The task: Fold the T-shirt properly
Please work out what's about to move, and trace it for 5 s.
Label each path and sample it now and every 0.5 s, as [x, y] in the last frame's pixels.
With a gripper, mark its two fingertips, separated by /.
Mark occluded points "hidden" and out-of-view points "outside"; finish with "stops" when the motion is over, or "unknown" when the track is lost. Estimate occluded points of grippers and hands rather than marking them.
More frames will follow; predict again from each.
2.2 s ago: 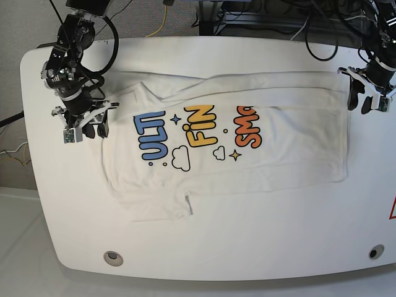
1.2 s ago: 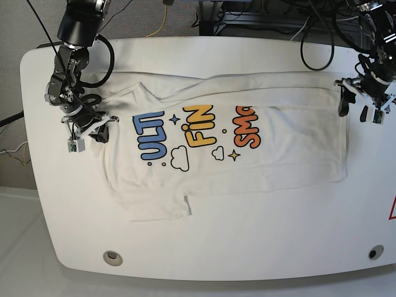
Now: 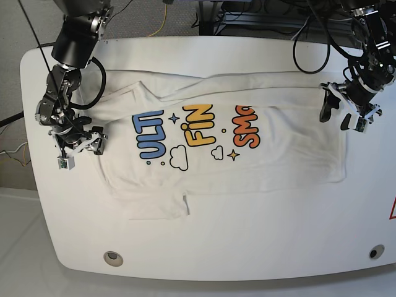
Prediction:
robot's left gripper: [340, 129]/[323, 122] [338, 123]/[321, 115] [339, 118]/[321, 111] [339, 121]/[321, 114] [343, 115]/[325, 107] [343, 119]/[326, 112] [345, 137]/[328, 131] [349, 130]/[332, 125] [364, 144]/[348, 142] [346, 155]/[328, 150] [354, 159]/[337, 156]
robot's right gripper: [102, 154]/[85, 152] [69, 178]/[42, 179] [100, 151]/[79, 150] [104, 151]/[83, 151] [102, 158]/[82, 155] [111, 147]/[96, 145] [113, 144]/[107, 144] [119, 143]/[116, 143] [118, 143]/[116, 143] stops

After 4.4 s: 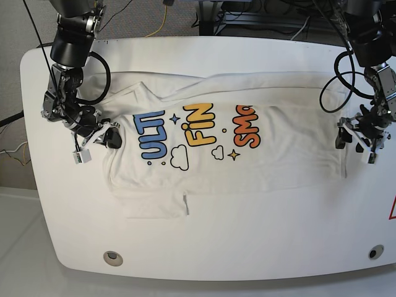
white printed T-shirt: [213, 136] [213, 137] [213, 138] [213, 138] [213, 138] [213, 138] [210, 129] [204, 119] [203, 118] [205, 114] [209, 104]
robot's left gripper: [353, 154]/[336, 150] [353, 159]/[336, 156] [345, 166]/[328, 165] [330, 168]/[314, 166] [330, 166]/[324, 165] [329, 164]/[329, 164] [325, 149]/[324, 149] [331, 139]/[331, 138] [328, 134]/[328, 134] [339, 137]/[338, 137] [351, 129]/[351, 129]
robot's right gripper: [118, 144]/[116, 144] [117, 145]/[115, 145] [117, 146]/[115, 146] [117, 146]/[115, 146] [117, 145]/[116, 145] [117, 145]/[116, 145] [113, 142]/[112, 142] [92, 141]/[91, 141] [92, 141]/[91, 141] [96, 134]/[95, 134] [98, 121]/[97, 121]

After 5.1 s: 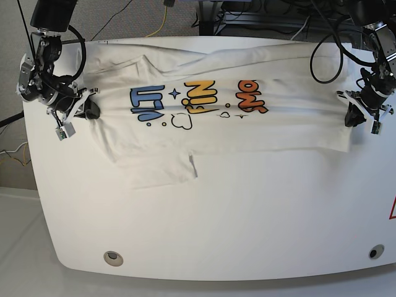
white printed T-shirt: [210, 102] [210, 98] [214, 89] stops
robot's left gripper: [350, 128]/[350, 128] [350, 125]/[349, 125] [349, 113]/[348, 113] [341, 109]/[336, 108] [342, 111]/[337, 109] [349, 130]/[344, 129] [360, 127]/[355, 124] [361, 118]/[355, 116] [347, 106]/[346, 106] [340, 104]/[339, 104] [331, 103]/[330, 103]
robot's right gripper: [97, 117]/[96, 117] [97, 109]/[95, 110] [101, 95]/[97, 96] [110, 92]/[101, 96] [108, 106]/[99, 110] [105, 109]/[96, 114] [106, 95]/[97, 100] [103, 93]/[102, 94] [111, 92]/[109, 93] [110, 92]/[109, 93] [107, 84]/[105, 85]

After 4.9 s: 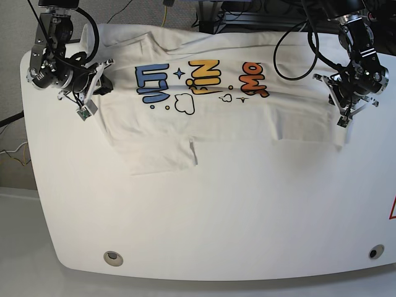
white printed T-shirt: [215, 90] [215, 90] [215, 94] [215, 96] [215, 97] [214, 96] [216, 100] [217, 102] [214, 109] [212, 115] [209, 118]
robot's left gripper: [332, 104]/[332, 104] [322, 108]/[322, 108] [320, 113]/[319, 113] [320, 113]/[319, 113] [320, 117]/[320, 117] [321, 116]/[321, 116] [321, 116]/[321, 116] [321, 116]/[321, 116] [322, 120]/[321, 120] [329, 127]/[328, 127] [331, 132]/[330, 131]
robot's right gripper: [109, 88]/[107, 89] [112, 87]/[110, 88] [114, 94]/[112, 95] [109, 106]/[107, 107] [108, 114]/[106, 115] [109, 104]/[108, 105] [119, 113]/[117, 113] [119, 119]/[118, 119] [112, 126]/[110, 127] [105, 129]/[104, 129] [94, 126]/[93, 126]

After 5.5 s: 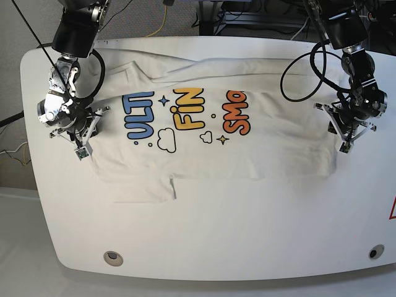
robot's left gripper: [331, 133]/[331, 133] [339, 152]/[338, 151] [353, 160]/[333, 152] [356, 159]/[336, 151] [360, 156]/[341, 148] [363, 155]/[344, 146] [370, 161]/[351, 154] [376, 155]/[358, 150] [364, 160]/[346, 156] [364, 168]/[346, 164] [361, 157]/[344, 157]
robot's right gripper: [94, 129]/[92, 130] [97, 132]/[82, 137] [94, 149]/[72, 157] [98, 161]/[77, 165] [99, 167]/[79, 167] [105, 160]/[86, 159] [112, 160]/[93, 160] [107, 159]/[105, 159] stops

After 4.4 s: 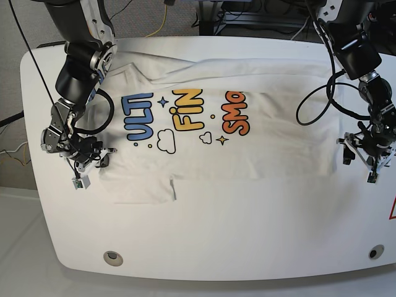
robot's left gripper: [365, 169]/[346, 165] [362, 157]/[345, 157] [358, 156]/[342, 156] [355, 160]/[338, 161] [343, 160]/[326, 161] [338, 159]/[322, 160] [336, 159]/[320, 161] [326, 166]/[310, 167] [311, 165]/[311, 165] stops

